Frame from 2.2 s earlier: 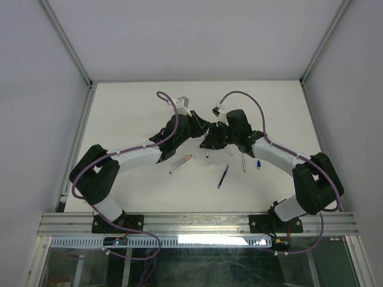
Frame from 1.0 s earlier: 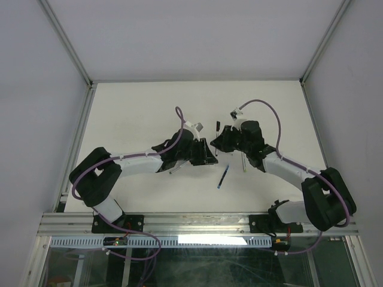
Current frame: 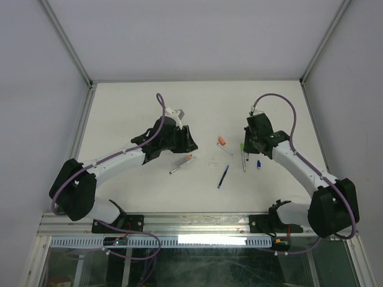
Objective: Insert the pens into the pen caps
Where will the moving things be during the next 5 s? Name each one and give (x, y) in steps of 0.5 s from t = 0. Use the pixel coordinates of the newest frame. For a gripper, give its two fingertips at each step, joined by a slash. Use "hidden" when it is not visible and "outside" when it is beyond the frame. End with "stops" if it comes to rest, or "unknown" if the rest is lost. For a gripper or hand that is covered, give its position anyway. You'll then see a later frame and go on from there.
white pen with black end: (247, 146) (254, 152) (251, 157) (251, 157) (251, 157) hidden hidden hidden hidden hidden hidden
black pen cap: (246, 131) (251, 137) hidden (250, 145) hidden hidden (250, 145) (250, 145) (250, 145) hidden hidden
white pen with green end: (182, 166) (182, 166) (182, 166) (182, 166) (182, 166) (182, 166) (182, 166) (182, 166) (183, 166) (187, 166) (196, 165)
robot's left gripper: (190, 147)/(197, 147) (186, 145)/(194, 145) (186, 144)/(194, 144) (186, 144)/(194, 144) (185, 145)/(193, 145) (182, 151)/(191, 151) (172, 162)/(181, 164) (171, 166)/(180, 168) (175, 172)/(181, 174) (180, 173)/(182, 174) (196, 174)/(198, 175)
robot's right gripper: (246, 148)/(248, 149) (253, 156)/(255, 156) (250, 159)/(252, 159) (250, 158)/(253, 158) (241, 150)/(245, 151) (226, 164)/(229, 165) (224, 165)/(228, 166) (223, 165)/(227, 165) (223, 166)/(228, 167) (225, 164)/(229, 165) (216, 161)/(220, 164)

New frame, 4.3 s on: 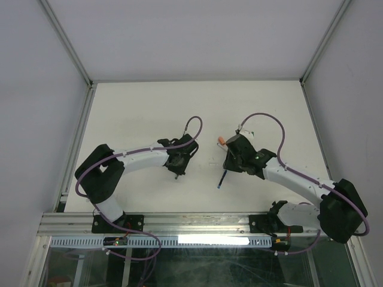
white pen with green end: (184, 167) (193, 166) (202, 164) (208, 163) (214, 162) (225, 161) (239, 156) (253, 152) (268, 151) (273, 152) (273, 154)
robot's left gripper: (179, 173)/(180, 174) (190, 175)/(192, 175) (203, 173)/(205, 173) (208, 169)/(209, 170) (208, 169)/(211, 169) (206, 161)/(210, 162) (202, 156)/(208, 157) (223, 137)/(228, 138) (244, 131)/(250, 133) (244, 132)/(252, 135) (246, 134)/(255, 137)
robot's right gripper: (224, 165)/(229, 166) (220, 163)/(224, 165) (209, 160)/(214, 163) (206, 162)/(209, 164) (208, 162)/(209, 163) (220, 157)/(221, 158) (236, 156)/(237, 156) (248, 152)/(249, 152) (265, 147)/(266, 147) (268, 150)/(269, 150) (269, 151)/(270, 152)

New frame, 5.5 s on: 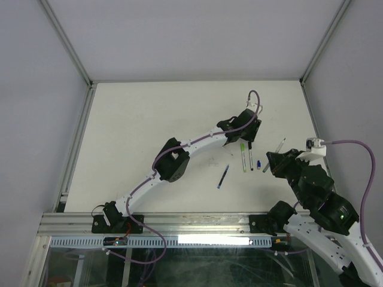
white pen with green end: (274, 155) (274, 157) (273, 157) (270, 158) (263, 157) (251, 156) (244, 156) stops
dark green pen cap: hidden hidden hidden hidden hidden (186, 155) (190, 168) (195, 182) hidden (194, 181) (196, 180)
robot's left gripper: (248, 133)/(255, 136) (249, 134)/(255, 137) (249, 135)/(251, 136) (234, 126)/(235, 126) (213, 126)/(215, 127) (193, 146)/(194, 147) (189, 163)/(190, 164) (196, 183)/(199, 186) (191, 182)/(196, 187) (183, 179)/(189, 184) (184, 176)/(190, 180)
robot's right gripper: (270, 152)/(271, 153) (269, 154)/(270, 154) (269, 155)/(270, 155) (267, 155)/(268, 156) (259, 155)/(260, 155) (245, 154)/(246, 154) (239, 155)/(240, 155) stops

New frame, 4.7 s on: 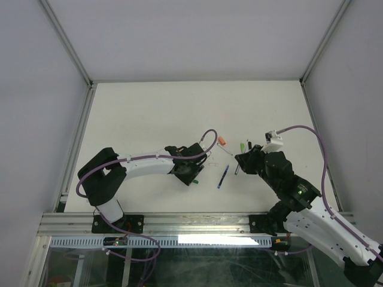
white pen with green end: (242, 157) (242, 157) (242, 158) (242, 158) (242, 158) (241, 158) (240, 158) (239, 158) (239, 158) (238, 160) (226, 170)
dark green pen cap: (194, 181) (197, 179) (197, 178) (197, 178) (197, 178) (197, 178) (197, 178) (197, 178) (197, 178) (196, 176) (196, 171)
robot's left gripper: (184, 178)/(189, 183) (188, 174)/(193, 178) (189, 171)/(194, 174) (198, 168)/(203, 170) (197, 171)/(202, 173) (196, 171)/(202, 173) (195, 175)/(201, 177) (197, 176)/(199, 177) (197, 175)/(199, 176) (196, 172)/(198, 173) (196, 167)/(198, 167)
robot's right gripper: (237, 156)/(238, 156) (237, 156)/(238, 156) (237, 156)/(238, 156) (237, 157)/(238, 157) (237, 157)/(238, 157) (236, 157)/(237, 157) (236, 157)/(237, 157) (234, 158)/(235, 158) (235, 158)/(236, 158) (234, 158)/(234, 159) (220, 170)/(221, 170)

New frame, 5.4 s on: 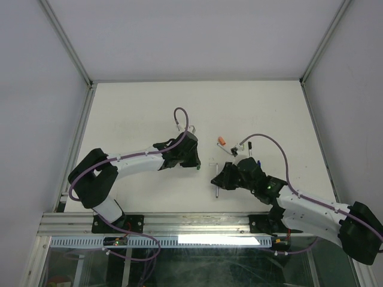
white pen with green end: (217, 181) (211, 185) (206, 188) (204, 187) (204, 187) (204, 186) (204, 186) (204, 184) (203, 183) (203, 182) (203, 177)
robot's right gripper: (212, 181)/(213, 181) (205, 190)/(206, 190) (201, 189)/(201, 189) (199, 190)/(200, 190) (199, 189)/(200, 189) (200, 189)/(200, 189) (200, 188)/(201, 188) (200, 186)/(200, 186) (199, 184)/(200, 184) (200, 184)/(200, 184) (199, 177)/(200, 177)

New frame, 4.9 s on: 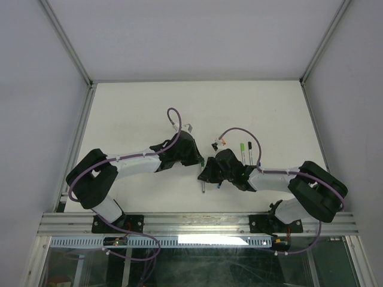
white pen with green end: (203, 177) (204, 174) (204, 172) (207, 165) (207, 161) (205, 159) (204, 158) (204, 156) (205, 146) (201, 137) (206, 142)
dark green pen cap: (202, 163) (203, 160) (204, 157) (207, 150) (208, 145) (207, 144) (205, 143) (205, 141) (204, 132) hidden (206, 130)
robot's left gripper: (202, 161)/(203, 160) (198, 162)/(204, 160) (191, 147)/(202, 144) (201, 135)/(210, 135) (206, 135)/(213, 137) (208, 138)/(212, 139) (209, 139)/(211, 139) (208, 138)/(209, 138) (208, 129)/(209, 129) (203, 121)/(205, 121) (203, 122)/(205, 123)
robot's right gripper: (199, 177)/(200, 177) (199, 176)/(200, 176) (200, 172)/(200, 172) (201, 164)/(202, 164) (201, 159)/(201, 159) (200, 160)/(201, 159) (199, 157)/(199, 157) (200, 154)/(200, 154) (202, 143)/(203, 143) (198, 134)/(198, 133) (198, 136)/(199, 136)

